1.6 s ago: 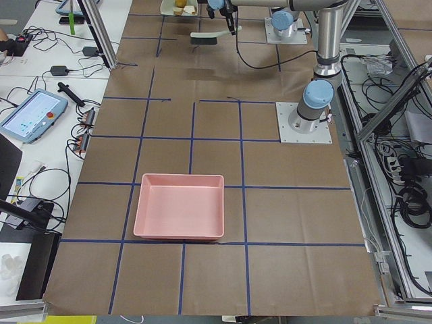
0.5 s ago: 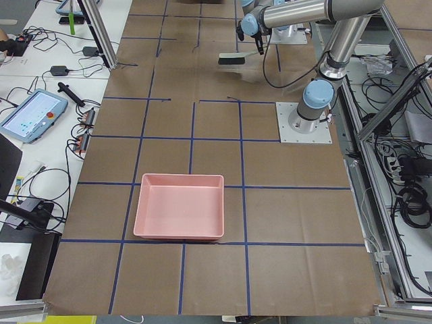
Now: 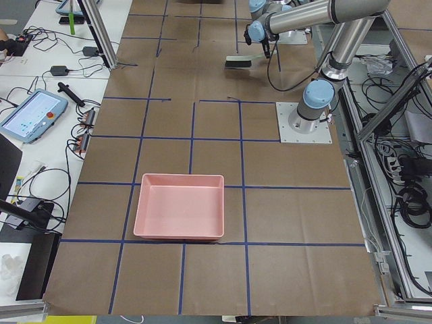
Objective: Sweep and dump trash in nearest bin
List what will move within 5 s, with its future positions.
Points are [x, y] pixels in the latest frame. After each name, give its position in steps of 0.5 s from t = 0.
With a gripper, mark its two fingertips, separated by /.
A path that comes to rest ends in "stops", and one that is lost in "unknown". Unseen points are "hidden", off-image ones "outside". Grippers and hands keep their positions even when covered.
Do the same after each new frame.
robot's left gripper: [269, 59]/[269, 56] [271, 60]/[270, 57] [272, 60]/[271, 57] [272, 61]/[271, 58] [272, 62]/[271, 59] [272, 63]/[271, 59] [272, 63]/[271, 59] [271, 64]/[269, 56] [262, 57]/[260, 45] [250, 54]/[250, 40] [238, 56]/[240, 42]

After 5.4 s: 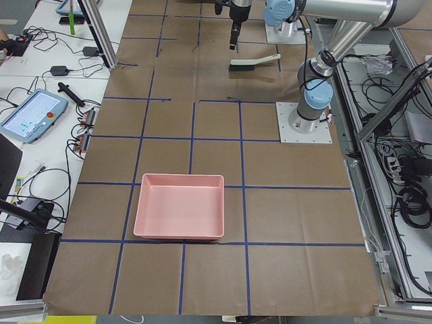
pale green dustpan: hidden hidden hidden hidden hidden hidden hidden hidden [181, 16] [179, 33] [176, 51]
robot's left gripper: [232, 50]/[235, 37] [223, 44]/[226, 32] [209, 45]/[212, 32] [207, 47]/[210, 34] [207, 49]/[210, 36] [206, 50]/[209, 37] [206, 49]/[209, 36] [205, 49]/[208, 35] [205, 48]/[208, 35] [206, 49]/[209, 35] [208, 50]/[211, 37]
robot's right gripper: outside outside outside outside outside outside outside outside [201, 16]/[200, 13] [199, 42]/[198, 38] [197, 55]/[196, 51]

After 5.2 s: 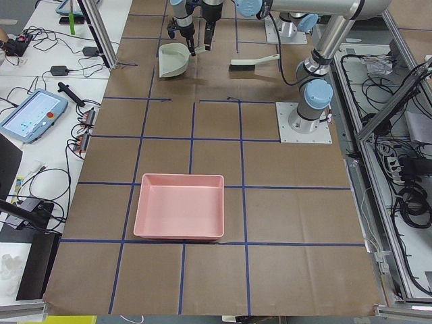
robot's right gripper: [194, 58]/[194, 55] [193, 61]/[193, 57] [193, 60]/[193, 57] [192, 60]/[192, 57] [190, 61]/[191, 58] [187, 62]/[188, 55] [185, 55]/[187, 45] [189, 39]/[190, 29] [196, 19]/[197, 9] [205, 4]/outside outside

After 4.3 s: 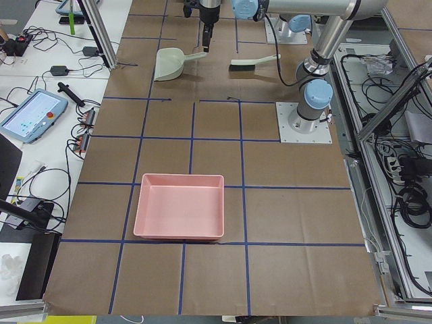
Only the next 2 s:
robot's right gripper: [201, 10]/[202, 1] outside outside stops

